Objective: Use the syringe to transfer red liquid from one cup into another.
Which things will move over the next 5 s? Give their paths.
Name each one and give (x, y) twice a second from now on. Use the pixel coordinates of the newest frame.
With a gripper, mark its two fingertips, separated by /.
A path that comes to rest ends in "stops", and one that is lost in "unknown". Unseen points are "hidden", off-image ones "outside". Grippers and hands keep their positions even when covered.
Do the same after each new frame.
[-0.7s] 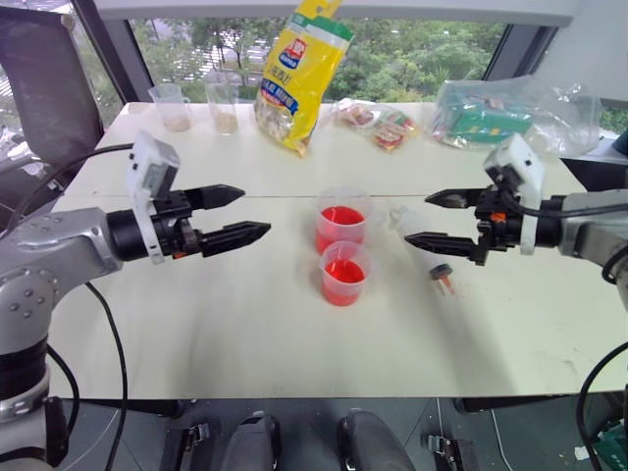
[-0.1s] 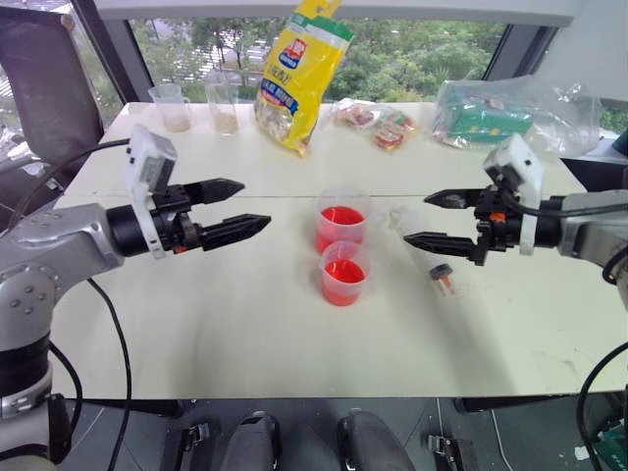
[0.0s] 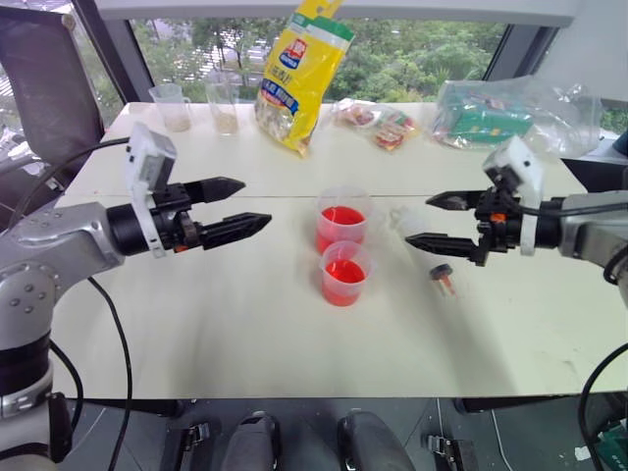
clear plastic syringe: (422, 246) (422, 246) (422, 246) (428, 236) (383, 127) (346, 148) (332, 178) (332, 184) (332, 183) (334, 181) (335, 177)
left gripper: (246, 184)/(272, 217) (253, 185)/(280, 218) (261, 185)/(288, 219) (259, 179)/(286, 213) (264, 147)/(289, 181) (283, 128)/(308, 162) (310, 134)/(335, 164) (328, 145)/(343, 160) (333, 144)/(341, 150) (334, 137)/(343, 142) (336, 129)/(345, 134)
right gripper: (425, 201)/(404, 238) (424, 216)/(398, 241) (424, 231)/(392, 243) (431, 223)/(400, 232) (393, 107)/(360, 120) (357, 130)/(327, 140) (343, 163)/(314, 172) (340, 169)/(312, 178) stops

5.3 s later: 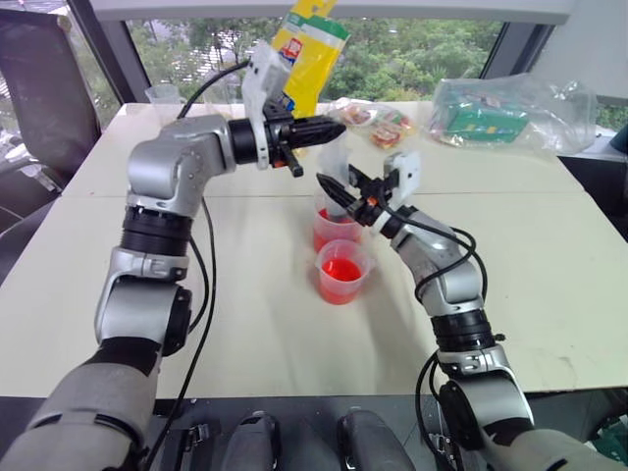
clear plastic syringe: (336, 173) (338, 153) (345, 149) (342, 202) (343, 200) (342, 199) (338, 203) (336, 204) (339, 195) (401, 175) (446, 225)
left gripper: (339, 122)/(346, 128) (317, 127)/(334, 152) (284, 124)/(302, 146) (306, 115)/(325, 137) (331, 122)/(345, 143) (336, 131)/(346, 139) (334, 133)/(344, 144) (330, 131)/(343, 151) (295, 134)/(316, 168) (277, 172)/(297, 206) (278, 182)/(298, 216)
right gripper: (345, 165)/(316, 174) (345, 141)/(317, 151) (352, 143)/(323, 160) (346, 188)/(320, 204) (347, 186)/(321, 202) (345, 185)/(318, 201) (341, 184)/(314, 201) (339, 182)/(312, 200) (341, 173)/(314, 190) (406, 153)/(376, 167) (452, 203)/(422, 214)

